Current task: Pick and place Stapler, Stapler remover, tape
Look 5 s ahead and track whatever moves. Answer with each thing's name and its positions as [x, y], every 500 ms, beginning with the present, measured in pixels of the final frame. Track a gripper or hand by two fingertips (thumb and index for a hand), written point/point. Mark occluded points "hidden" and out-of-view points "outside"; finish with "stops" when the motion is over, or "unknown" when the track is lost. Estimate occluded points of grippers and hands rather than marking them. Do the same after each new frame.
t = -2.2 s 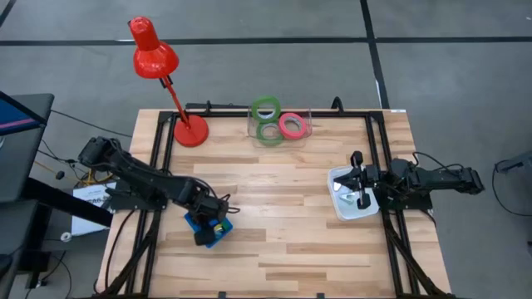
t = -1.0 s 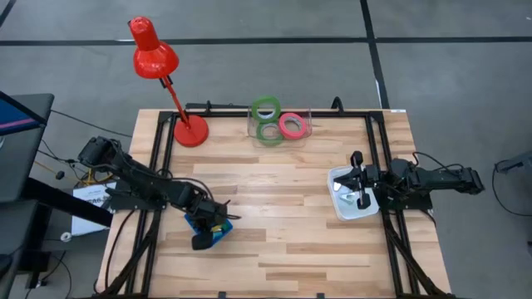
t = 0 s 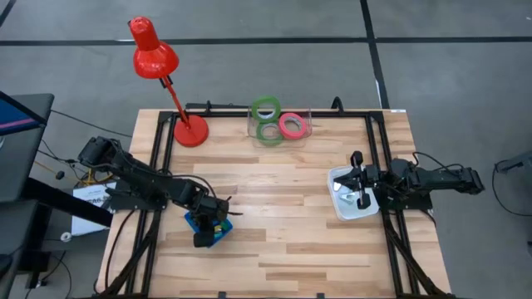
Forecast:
teal staple remover: hidden hidden hidden hidden [216, 234] [219, 230] [226, 218] [240, 204] [257, 197] [270, 194] [275, 191]
robot's left gripper: [211, 234]/[211, 238] [210, 234]/[211, 238] [211, 235]/[211, 236] [210, 237]/[210, 237] [213, 231]/[213, 231] [213, 229]/[213, 229] [224, 214]/[224, 214] [236, 201]/[236, 201] [254, 195]/[254, 195] [267, 191]/[267, 191] [271, 188]/[271, 188]

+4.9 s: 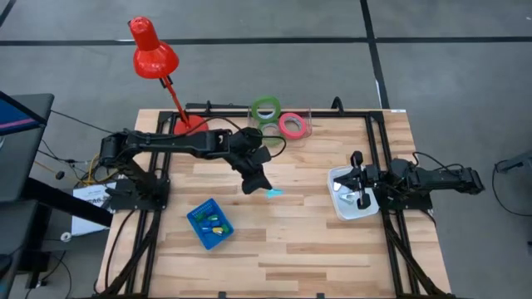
robot's left gripper: [271, 189]/[271, 189] [275, 186]/[275, 186] [277, 185]/[277, 185] [277, 186]/[277, 186] stops
robot's right gripper: [333, 180]/[333, 180] [333, 180]/[333, 180] [333, 180]/[333, 180] [334, 180]/[334, 180] [349, 167]/[349, 167] [371, 154]/[371, 154] [345, 151]/[345, 151] [328, 161]/[328, 157] [318, 174]/[318, 156] [307, 193]/[304, 175] [293, 199]/[293, 181]

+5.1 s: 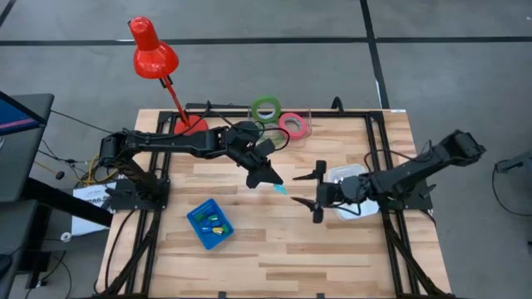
teal staple remover: [280, 189] [282, 186] [282, 186] [283, 185] [283, 185] [284, 183] [303, 186] [323, 189] [342, 192] hidden hidden
robot's left gripper: [282, 183]/[282, 183] [283, 181]/[283, 181] [284, 181]/[284, 181] [284, 180]/[284, 180] [284, 180]/[284, 181] [277, 170]/[276, 175] [261, 155]/[260, 161] [260, 155]/[259, 160] [260, 155]/[259, 160] [260, 154]/[259, 160] [256, 185]/[255, 189]
robot's right gripper: [292, 198]/[292, 180] [282, 203]/[286, 185] [280, 192]/[287, 178] [285, 186]/[287, 182] [285, 185]/[286, 183] [286, 185]/[287, 183] [303, 173]/[304, 171] [326, 177]/[326, 176] [345, 193]/[345, 192] [357, 202]/[357, 200] [361, 203]/[361, 201]

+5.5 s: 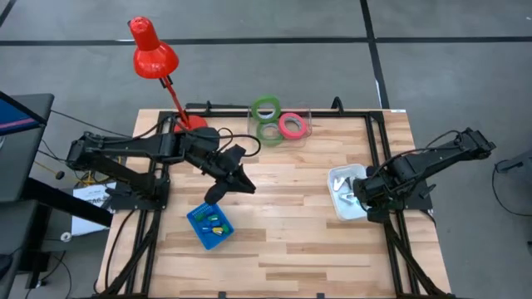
robot's right gripper: [367, 204]/[367, 201] [366, 206]/[366, 199] [349, 210]/[349, 206] [324, 202]/[324, 201] [314, 183]/[314, 183] [310, 181]/[310, 181] [319, 185]/[319, 185] [324, 185]/[324, 185] [328, 181]/[328, 181] [332, 177]/[332, 177] [333, 176]/[333, 176]

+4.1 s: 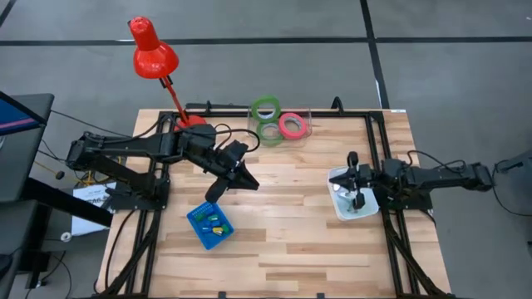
robot's left gripper: [257, 187]/[256, 189] [258, 187]/[257, 189] [258, 187]/[257, 189] [258, 186]/[257, 188] [258, 185]/[257, 187] [255, 162]/[254, 164] [226, 164]/[226, 166] [204, 167]/[204, 169] [199, 165]/[198, 167] [202, 167]/[201, 169] [207, 172]/[207, 174]

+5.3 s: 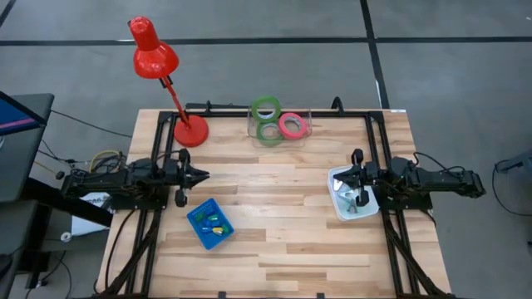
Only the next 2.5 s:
human hand: outside outside outside [5, 275]/[10, 285] [4, 265]/[11, 272] [4, 267]/[10, 275]

